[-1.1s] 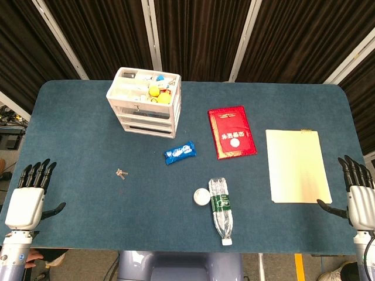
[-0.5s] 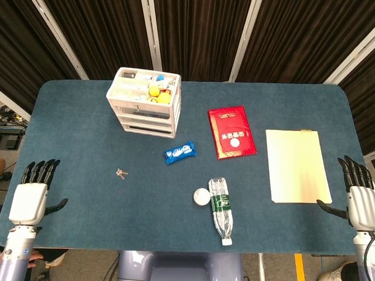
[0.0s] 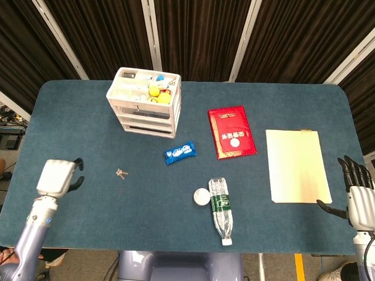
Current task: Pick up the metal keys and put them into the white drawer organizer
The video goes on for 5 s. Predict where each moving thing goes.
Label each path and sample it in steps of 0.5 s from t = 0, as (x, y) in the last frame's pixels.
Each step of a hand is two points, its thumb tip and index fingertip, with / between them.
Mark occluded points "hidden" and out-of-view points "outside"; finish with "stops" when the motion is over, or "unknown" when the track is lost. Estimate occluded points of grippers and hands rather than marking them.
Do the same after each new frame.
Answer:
left robot hand: (83, 177)/(81, 169) (100, 167)/(104, 157) (113, 168)/(118, 161) (119, 170)/(122, 165) (120, 171)/(123, 166) (119, 170)/(121, 167) (119, 170)/(121, 167) (120, 170)/(122, 167) (123, 160)/(125, 157) (128, 142)/(129, 139) (135, 126)/(137, 122)
right robot hand: (318, 201)/(339, 158) (319, 201)/(341, 158) (321, 201)/(344, 158) stops

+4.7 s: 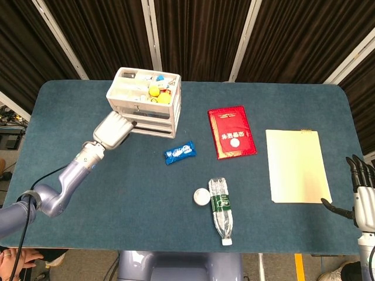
left robot hand: (129, 134)/(131, 131) (138, 121)/(140, 117) (138, 119)/(140, 115) (137, 117)/(140, 112) (137, 114)/(139, 111) (137, 113)/(139, 110) (137, 112)/(139, 108) (138, 112)/(139, 107) (139, 111)/(140, 104) (131, 119)/(133, 104) (120, 129)/(120, 111)

